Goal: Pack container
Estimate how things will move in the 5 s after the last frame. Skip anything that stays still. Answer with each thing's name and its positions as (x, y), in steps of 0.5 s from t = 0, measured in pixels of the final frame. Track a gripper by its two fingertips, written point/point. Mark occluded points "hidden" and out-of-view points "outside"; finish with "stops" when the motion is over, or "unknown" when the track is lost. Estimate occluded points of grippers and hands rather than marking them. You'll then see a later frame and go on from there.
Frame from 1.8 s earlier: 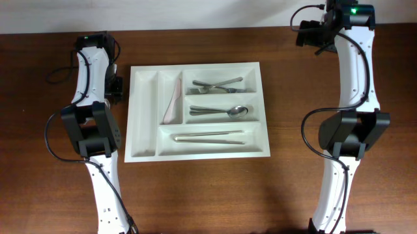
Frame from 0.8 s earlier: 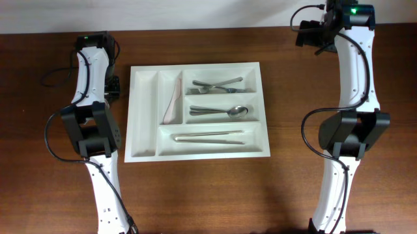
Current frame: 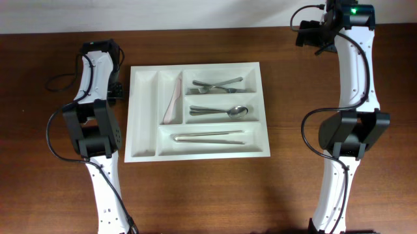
robot's left gripper: (102, 109)/(105, 110) (103, 110)/(103, 110) (103, 112)/(103, 112) (107, 97)/(107, 97) (109, 93)/(109, 93) (122, 85)/(122, 85) (154, 85)/(154, 85) (151, 85)/(160, 84) (125, 80)/(140, 78) (103, 71)/(121, 67) (78, 71)/(97, 68)

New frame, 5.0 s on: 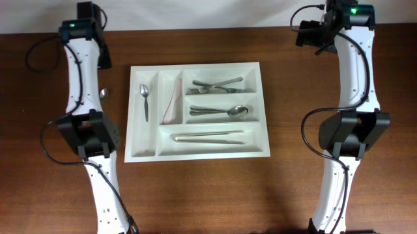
small metal teaspoon: (96, 106) (96, 106) hidden hidden hidden hidden hidden hidden hidden (139, 86) (144, 96)
robot's left gripper: (79, 70)/(98, 67) (91, 86)/(107, 85) (96, 89)/(111, 89) (99, 93)/(110, 93) (99, 91)/(110, 92) (104, 94)/(104, 94) (106, 98)/(106, 98) (106, 77)/(106, 77) (124, 67)/(124, 67) (141, 68)/(141, 68) (139, 85)/(150, 79)

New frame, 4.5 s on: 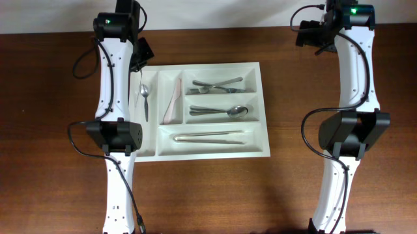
small metal teaspoon: (139, 86) (144, 96) (150, 105) (152, 109) stops
robot's left gripper: (141, 68)/(141, 68) (139, 85)/(150, 79) (139, 84)/(155, 76) (115, 56)/(135, 47) (100, 40)/(125, 38) (57, 45)/(87, 47) (58, 50)/(94, 53) (59, 50)/(94, 52) (58, 52)/(94, 54) (25, 6)/(71, 6) (46, 29)/(91, 31)

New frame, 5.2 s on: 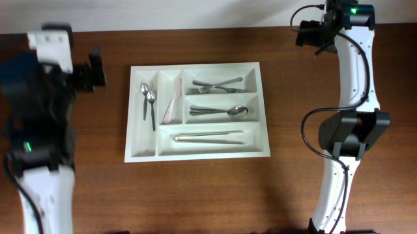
robot's left gripper: (50, 50)/(96, 52) (70, 112)/(113, 111) (82, 138)/(122, 135) (89, 152)/(126, 147) stops
robot's right gripper: (300, 40)/(331, 46) (300, 40)/(331, 46) (300, 40)/(331, 46) (300, 40)/(331, 46) (300, 40)/(331, 46) (300, 40)/(331, 46) (300, 40)/(331, 46) (300, 40)/(331, 46) (296, 41)/(325, 47) (288, 36)/(325, 32) (306, 88)/(348, 84)

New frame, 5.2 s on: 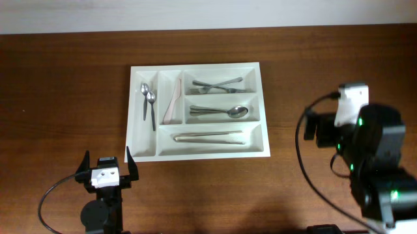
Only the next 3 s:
robot's right gripper: (306, 110)/(347, 106) (295, 139)/(330, 136) (289, 150)/(322, 146) stops

